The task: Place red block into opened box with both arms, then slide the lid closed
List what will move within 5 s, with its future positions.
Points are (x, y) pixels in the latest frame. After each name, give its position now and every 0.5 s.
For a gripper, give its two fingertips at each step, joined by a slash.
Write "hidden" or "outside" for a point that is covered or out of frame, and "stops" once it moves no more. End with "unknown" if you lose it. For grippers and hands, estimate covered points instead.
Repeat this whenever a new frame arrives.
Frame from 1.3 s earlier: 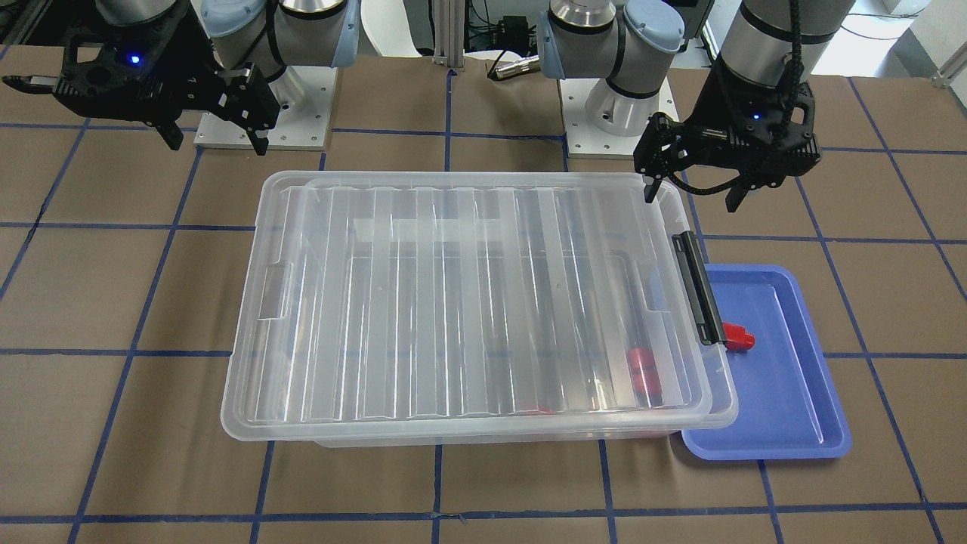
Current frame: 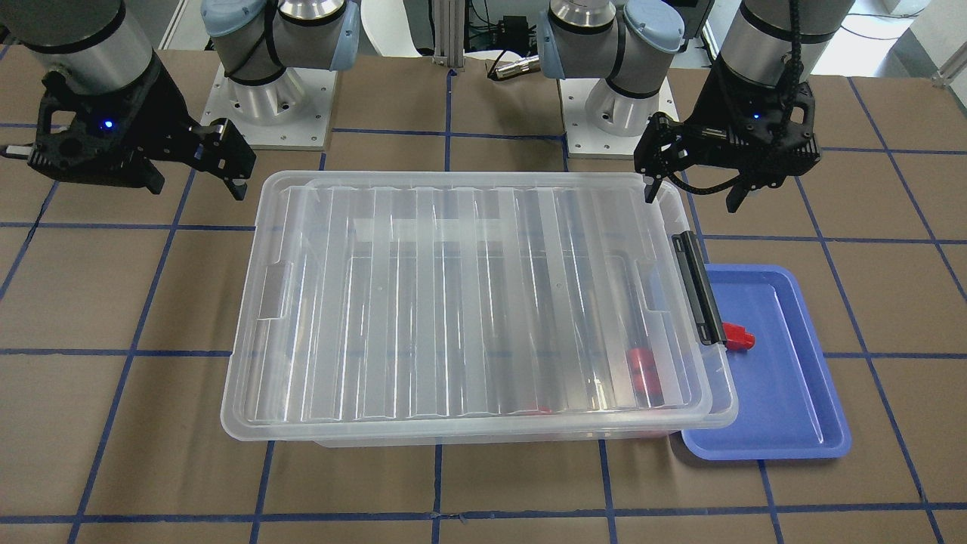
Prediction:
clear plastic lid: (467, 299) (467, 299) (467, 299) (467, 299) (448, 299) (427, 299) (399, 299) (372, 298) (349, 298) (344, 297) (339, 296)
robot's right gripper: (240, 194)/(164, 188) (247, 263)/(174, 260) (254, 305)/(184, 304) (257, 319)/(189, 318) (243, 321)/(174, 322) (211, 323)/(141, 325) (180, 324)/(110, 326) (151, 323)/(81, 326) (123, 320)/(53, 324) (118, 319)/(48, 323) (113, 318)/(44, 322)

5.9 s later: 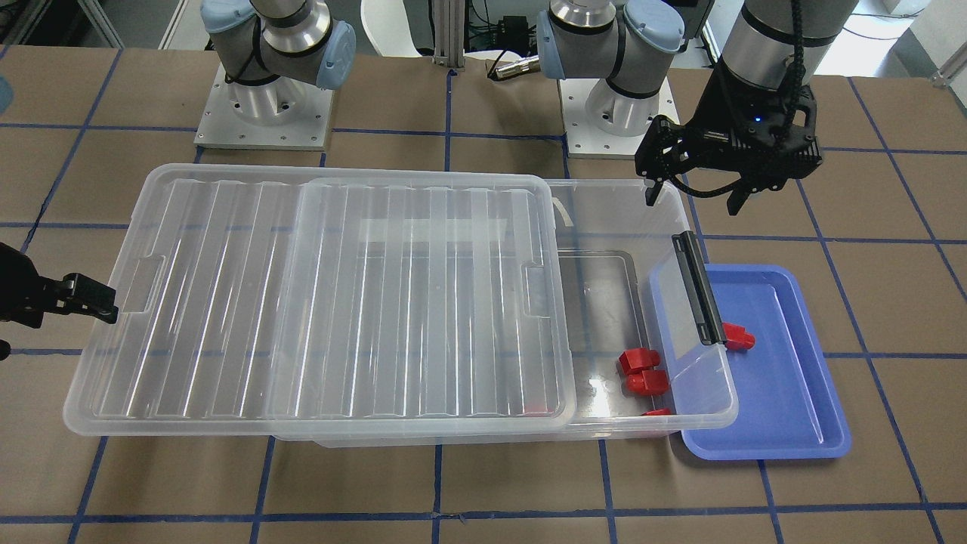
robot's left gripper: (726, 211)/(651, 202) (726, 212)/(651, 203) (728, 210)/(653, 201) (770, 214)/(693, 202) (791, 222)/(717, 210) (807, 229)/(735, 219) (853, 278)/(799, 287) (820, 309)/(789, 339) (773, 305)/(756, 342) (757, 310)/(745, 349) (743, 318)/(734, 358)
robot's right gripper: (111, 315)/(41, 319) (110, 315)/(40, 319) (109, 316)/(38, 319) (104, 315)/(33, 317) (99, 311)/(27, 313) (87, 275)/(9, 276) (115, 181)/(34, 174) (154, 162)/(72, 158) (103, 172)/(24, 169) (81, 172)/(1, 168) (73, 173)/outside

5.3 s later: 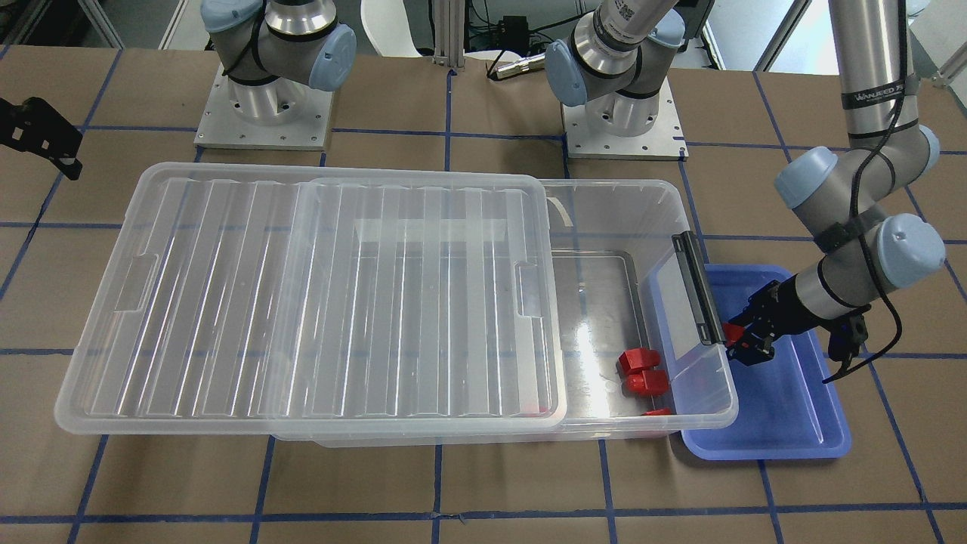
red block: (736, 337) (754, 346) (733, 333) (686, 307) (651, 297) (623, 296) (617, 302) (612, 308) (606, 314) stops
robot's left gripper: (733, 324)/(723, 359) (736, 343)/(730, 357) (807, 336)/(800, 351) (709, 295)/(690, 305) (642, 282)/(621, 285) (628, 287)/(607, 289) (622, 292)/(602, 293) (647, 293)/(596, 295) (692, 247)/(625, 249) (728, 189)/(652, 192) (736, 201)/(659, 204)
robot's right gripper: (74, 174)/outside (73, 173)/outside (67, 174)/outside (61, 175)/outside (63, 176)/outside (63, 177)/outside (62, 177)/outside (62, 177)/outside (62, 178)/outside (60, 198)/outside (68, 251)/outside

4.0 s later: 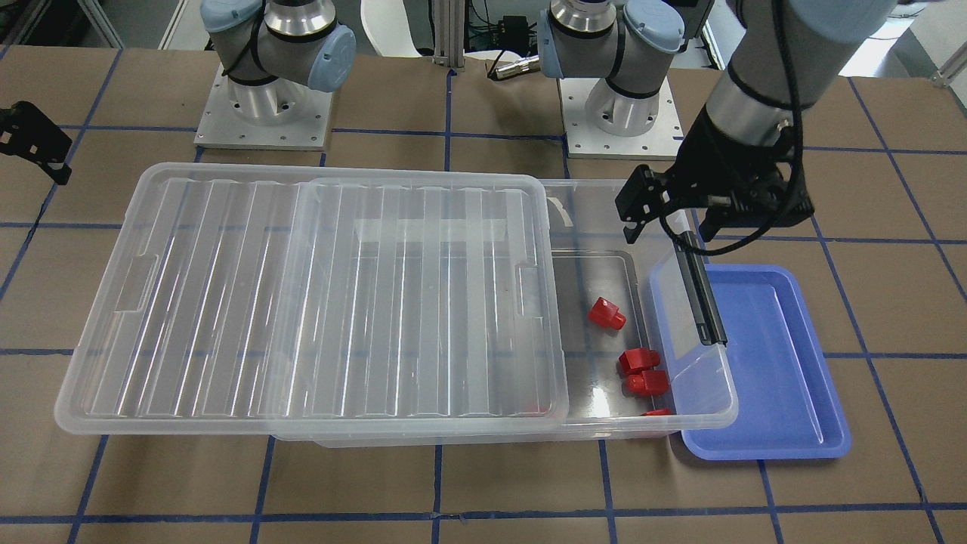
clear plastic lid: (326, 295) (326, 295) (326, 295) (328, 295) (337, 296) (346, 298) (381, 298) (416, 299) (433, 299) (444, 299) (454, 299)
robot's left gripper: (696, 240)/(628, 241) (730, 189)/(654, 192) (736, 201)/(659, 204) (742, 195)/(665, 199) stops
robot's right gripper: (62, 178)/outside (59, 203)/outside (70, 254)/outside (91, 276)/(22, 273) (100, 282)/(32, 279) (116, 285)/(50, 281) (147, 292)/(82, 285) (188, 298)/(124, 288) (213, 299)/(150, 288) (230, 299)/(166, 288) (216, 297)/(149, 286)

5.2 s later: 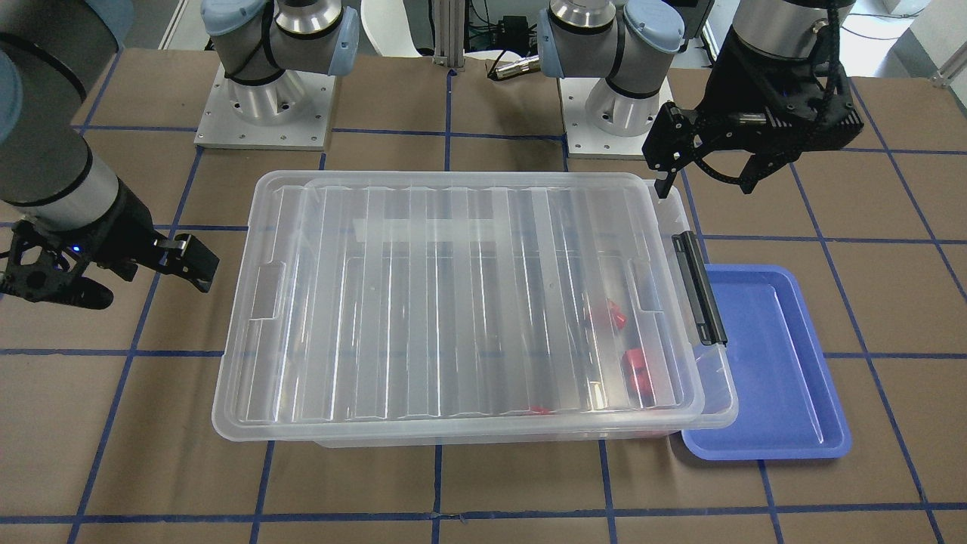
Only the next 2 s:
robot's right gripper: (205, 283)/(135, 272) (193, 194)/(116, 182) (239, 160)/(163, 151) (261, 158)/(189, 147) (270, 157)/(197, 148)

